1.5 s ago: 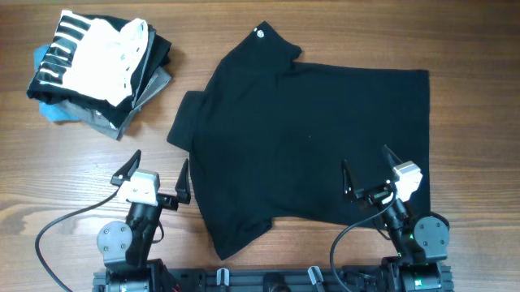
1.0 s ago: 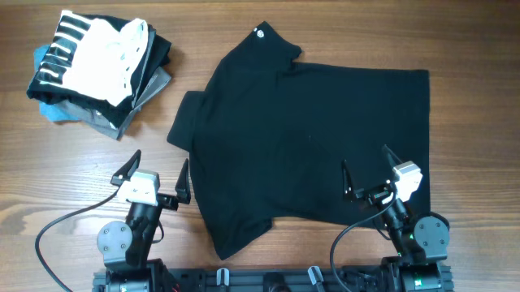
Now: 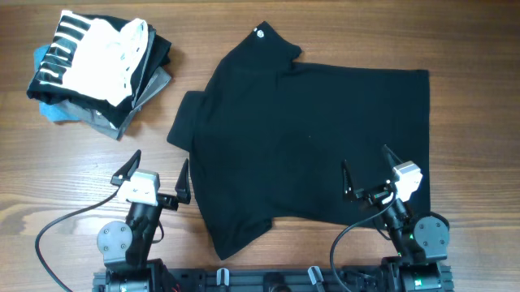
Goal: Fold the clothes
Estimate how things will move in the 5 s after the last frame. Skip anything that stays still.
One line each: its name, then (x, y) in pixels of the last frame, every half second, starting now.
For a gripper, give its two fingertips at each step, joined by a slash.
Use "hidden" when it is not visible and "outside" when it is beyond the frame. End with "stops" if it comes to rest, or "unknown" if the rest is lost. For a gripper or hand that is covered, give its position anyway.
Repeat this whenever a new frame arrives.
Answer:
robot's left gripper: (142, 152)/(185, 160) (142, 152)/(185, 160) (141, 151)/(185, 160) (134, 142)/(182, 154) (145, 115)/(185, 120) (188, 174)/(208, 163) (206, 239)/(228, 225) (223, 226)/(223, 226) stops
robot's right gripper: (343, 161)/(382, 147) (343, 161)/(382, 147) (343, 161)/(382, 147) (354, 148)/(393, 135) (339, 91)/(372, 96) (423, 123)/(453, 159) (431, 140)/(456, 178) (423, 164)/(449, 199) (411, 219)/(420, 237) (412, 219)/(417, 230) (422, 197)/(422, 198)

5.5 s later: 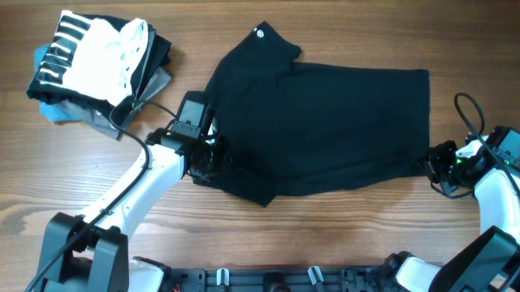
black T-shirt: (306, 122) (308, 114) (308, 112) (308, 112) (308, 112) (308, 112) (308, 112) (307, 112) (305, 112) stops
robot's left gripper: (230, 164)/(230, 164) (233, 127)/(233, 127) (218, 118)/(219, 117) (209, 134)/(230, 130) (230, 99)/(230, 99) (212, 111)/(232, 105) (206, 143)/(226, 137) (205, 50)/(234, 48) (232, 38)/(257, 38) (255, 48)/(256, 48) (239, 31)/(239, 31)
robot's right gripper: (419, 159)/(420, 159) (424, 162)/(424, 162) (429, 144)/(429, 145) (428, 124)/(442, 147) (428, 124)/(442, 149) (428, 137)/(441, 157) (417, 143)/(418, 144) (440, 60)/(455, 77) (421, 72)/(438, 90) (421, 76)/(439, 94) (421, 75)/(439, 87)

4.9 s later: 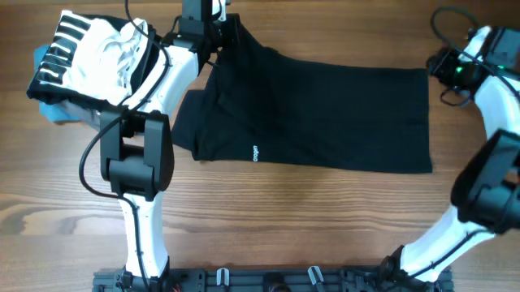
black T-shirt: (302, 112) (301, 114) (301, 118) (296, 131) (293, 133) (293, 133) (293, 134) (277, 131) (256, 133) (306, 130) (308, 130)
robot's left gripper: (240, 24)/(240, 24) (239, 39)/(239, 39) (228, 53)/(228, 53) (210, 99)/(210, 99) (211, 99)/(228, 100) (213, 92)/(213, 92) (195, 103)/(218, 103) (208, 128)/(209, 128) (160, 128)/(169, 124) (153, 112)/(172, 106) (158, 112)/(178, 106)
robot's right gripper: (429, 59)/(448, 71) (410, 78)/(411, 78) (433, 82)/(433, 82) (433, 120)/(433, 120) (436, 135)/(437, 136) (437, 134)/(437, 135) (429, 135)/(451, 150) (438, 124)/(461, 148) (353, 132)/(372, 141) (415, 137)/(417, 138) (332, 109)/(335, 110)

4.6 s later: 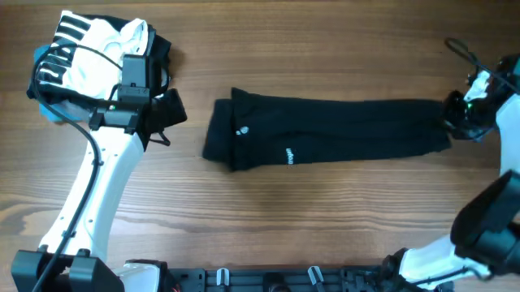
black T-shirt: (319, 130) (305, 130) (291, 130) (285, 130) (285, 130) (267, 117) (273, 122) (281, 125) (290, 122) (299, 123) (304, 123)
robot's left gripper: (158, 112)/(177, 106) (158, 112)/(178, 106) (168, 116)/(193, 109) (177, 123)/(202, 117) (220, 126)/(244, 124) (237, 140)/(237, 140) (263, 99)/(264, 100) (289, 104)/(314, 118) (234, 104)/(250, 106) (243, 113)/(263, 116) (250, 117)/(275, 121)
robot's right gripper: (434, 122)/(436, 124) (323, 113)/(325, 114) (328, 105)/(338, 107) (292, 113)/(292, 113) (338, 127)/(341, 128) (338, 143)/(339, 143) (339, 129)/(340, 130) (352, 129)/(356, 131) (299, 125)/(304, 126) (345, 120)/(363, 126) (322, 94)/(332, 94)

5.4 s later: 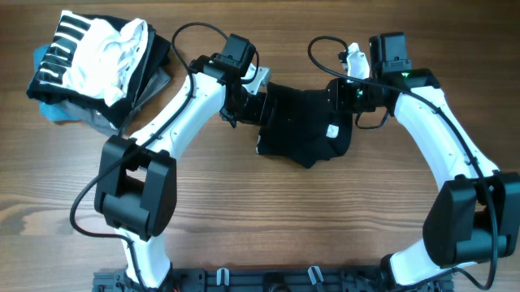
black T-shirt: (304, 123) (304, 123) (303, 125) (301, 124) (298, 123) (292, 115) (292, 115) (296, 115) (204, 57) (116, 41) (91, 61)
robot's left gripper: (250, 117)/(276, 122) (249, 117)/(277, 122) (247, 117)/(279, 123) (270, 132)/(277, 133) (275, 144)/(281, 142) (224, 77)/(259, 72) (231, 113)/(263, 105) (277, 126)/(297, 116) (232, 88)/(233, 88) (90, 49)/(96, 40) (23, 76)/(51, 44)
robot's right gripper: (319, 99)/(329, 100) (319, 100)/(329, 101) (320, 123)/(321, 123) (328, 118)/(329, 118) (347, 94)/(351, 95) (302, 125)/(307, 125) (303, 130)/(308, 130) (303, 130)/(307, 130) (333, 98)/(339, 98) (334, 96)/(340, 97) (334, 90)/(341, 91)

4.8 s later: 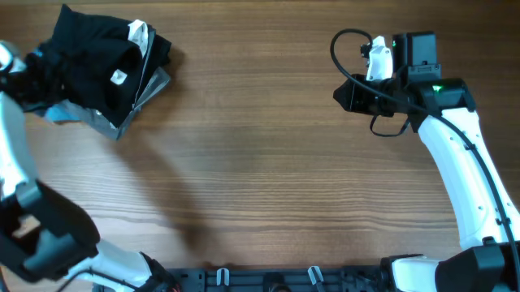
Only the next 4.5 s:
robot's left gripper: (56, 90)/(75, 57) (66, 75)/(100, 60) (101, 98)/(158, 101) (100, 98)/(156, 100) (100, 99)/(156, 101) (100, 99)/(156, 101) (99, 99)/(155, 100) (96, 134)/(152, 135) (136, 154)/(179, 156) (136, 154)/(179, 156)
robot's right gripper: (335, 94)/(341, 96) (336, 88)/(344, 89) (369, 96)/(417, 84) (376, 99)/(429, 86) (359, 159)/(405, 145) (350, 159)/(391, 148) stops

